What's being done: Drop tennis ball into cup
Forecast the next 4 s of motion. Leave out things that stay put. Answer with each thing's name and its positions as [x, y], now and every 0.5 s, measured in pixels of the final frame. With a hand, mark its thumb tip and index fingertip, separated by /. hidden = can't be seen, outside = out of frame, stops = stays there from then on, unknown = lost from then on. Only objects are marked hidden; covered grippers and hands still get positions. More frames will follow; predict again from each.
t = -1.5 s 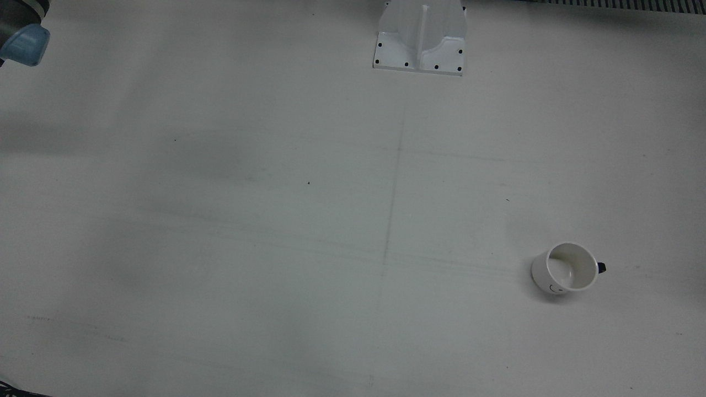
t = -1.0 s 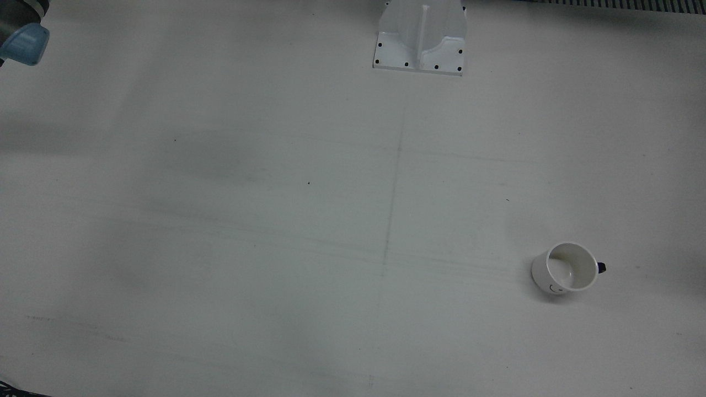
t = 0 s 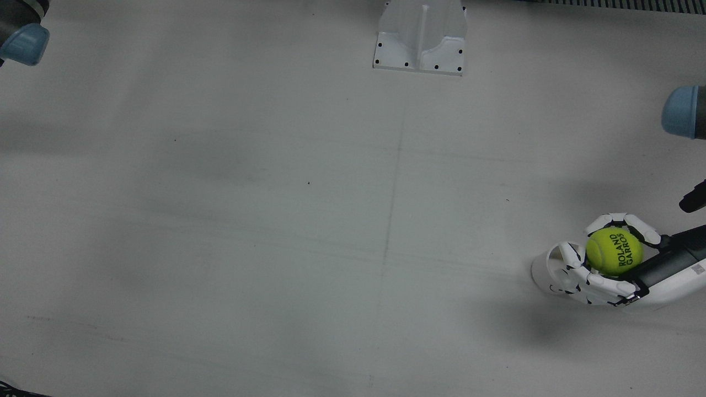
yellow tennis ball: [613, 251] [618, 247] [623, 243] [630, 241] [603, 256] [573, 271] [570, 272] stops
five-fingered robot hand: [588, 232]/[569, 268] [593, 229]/[562, 276] [598, 226]/[555, 284] [603, 223]/[569, 296] [606, 210]/[579, 301] [607, 196]/[580, 301] outside outside outside

